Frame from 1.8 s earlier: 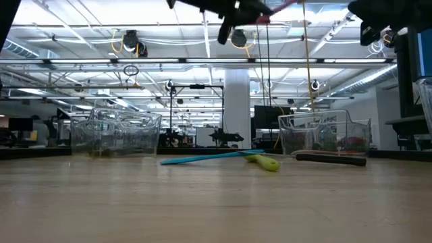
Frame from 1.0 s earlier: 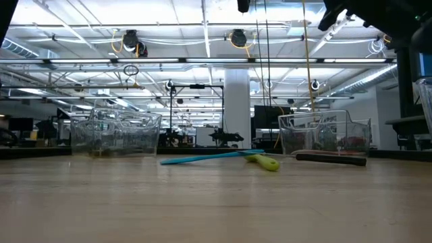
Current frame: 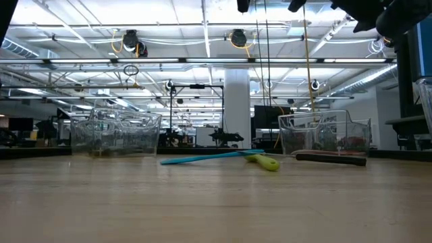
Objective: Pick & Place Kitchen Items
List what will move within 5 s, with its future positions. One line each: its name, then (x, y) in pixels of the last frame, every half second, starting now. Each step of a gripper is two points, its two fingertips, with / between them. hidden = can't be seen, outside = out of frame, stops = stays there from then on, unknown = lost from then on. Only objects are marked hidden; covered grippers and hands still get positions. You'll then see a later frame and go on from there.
red spatula: hidden hidden hidden hidden hidden (342, 11) (396, 26) (419, 48) hidden hidden hidden
robot's left gripper: outside outside outside (256, 38)/(264, 12) (222, 75)/(233, 63) (225, 74)/(237, 64) (229, 86)/(239, 74) (215, 68)/(221, 54) (181, 60)/(182, 45) (172, 57)/(171, 42) (171, 57)/(171, 41)
robot's right gripper: outside outside outside outside (314, 2)/(314, 5) outside outside outside outside outside outside

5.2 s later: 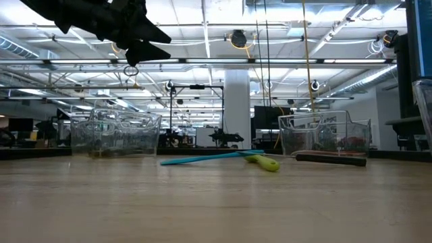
robot's left gripper: (171, 57)/(171, 41) (171, 57)/(171, 42) (171, 57)/(171, 42) (171, 58)/(171, 41) (171, 58)/(172, 41) (171, 51)/(168, 30) (154, 38)/(150, 16) (144, 42)/(137, 21) stops
robot's right gripper: outside outside outside outside outside (291, 27)/(291, 27) (286, 59)/(284, 66) (309, 96)/(306, 102) (317, 127)/(313, 131) (318, 146)/(313, 149) (314, 164)/(309, 164)

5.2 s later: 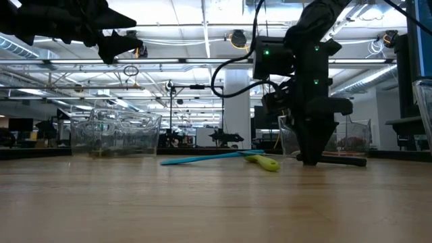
black-handled knife: (312, 158) (323, 145) hidden hidden hidden hidden (212, 19) (218, 33) (219, 33) (217, 28) (216, 29)
robot's left gripper: (144, 44)/(137, 24) (144, 44)/(137, 24) (146, 26)/(138, 3) (145, 16)/outside (146, 15)/outside (159, 34)/(157, 9) (175, 35)/(177, 13) (197, 40)/(206, 27) (212, 54)/(226, 46) (216, 56)/(229, 50) (218, 54)/(229, 51)
robot's right gripper: (313, 166)/(309, 165) (320, 158)/(318, 158) (315, 82)/(313, 86) outside outside outside (209, 14)/(210, 17) (218, 27)/(220, 29) (217, 28)/(219, 30) (213, 24)/(215, 27) (212, 29)/(214, 31)

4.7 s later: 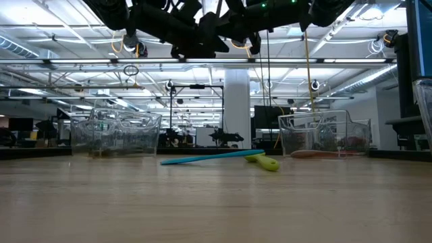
black-handled knife: (215, 26) (217, 30) (210, 39) (198, 49) (164, 61) (136, 85) (122, 97) (119, 108) (115, 122) (106, 121) (106, 124)
robot's left gripper: (217, 55)/(229, 50) (220, 54)/(226, 51) (220, 61)/(221, 60) (202, 78)/(203, 77) (162, 82)/(164, 81) (141, 97)/(144, 96) (122, 106)/(124, 105) (119, 117)/(122, 116) (114, 129)/(116, 128) (103, 129)/(106, 129) (103, 132)/(106, 132)
robot's right gripper: (212, 26)/(214, 28) (213, 29)/(214, 32) (212, 32)/(215, 37) (212, 46)/(220, 57) (216, 59)/(223, 67) (236, 56)/(242, 61) (257, 22)/(257, 26) (287, 27)/(286, 31) (296, 31)/(294, 37) stops

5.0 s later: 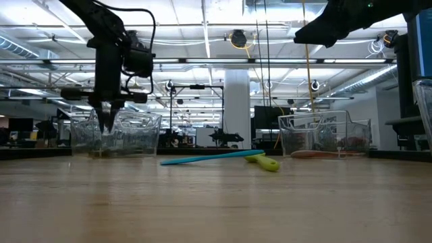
black-handled knife: (106, 124) (111, 143) (112, 153) stops
robot's left gripper: (103, 132)/(106, 132) (103, 144)/(110, 145) (101, 141)/(117, 141) (115, 110)/(132, 106) (173, 53)/(183, 38) (195, 64)/(207, 47) (234, 71)/(248, 60) (226, 112)/(239, 108) (221, 129)/(232, 130) (214, 150)/(224, 153) (208, 173)/(216, 176)

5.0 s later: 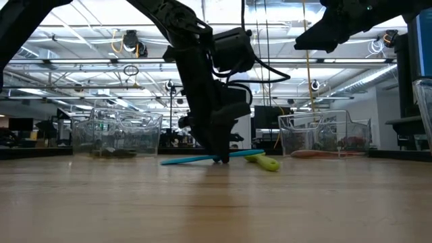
teal spatula: (212, 157) (188, 152) (213, 68) (234, 20) (251, 9) (244, 14) (238, 18) (235, 22) (234, 25) (231, 24) (234, 37)
robot's left gripper: (208, 173)/(216, 176) (203, 158)/(204, 158) (227, 72)/(228, 72) (247, 32)/(248, 31) (257, 15)/(258, 13) (254, 24)/(255, 22) (247, 34)/(248, 33) (245, 51)/(246, 50) (250, 44)/(251, 42) (250, 45)/(251, 44) (248, 52)/(254, 44)
robot's right gripper: (297, 41)/(295, 46) (297, 40)/(295, 46) (295, 36)/(293, 41) (295, 15)/(290, 13) (279, 37)/(275, 27) (265, 46)/(261, 33) (256, 50)/(252, 36) (251, 62)/(246, 49) (250, 69)/(246, 60) (252, 68)/(251, 66) (260, 81)/(259, 80)

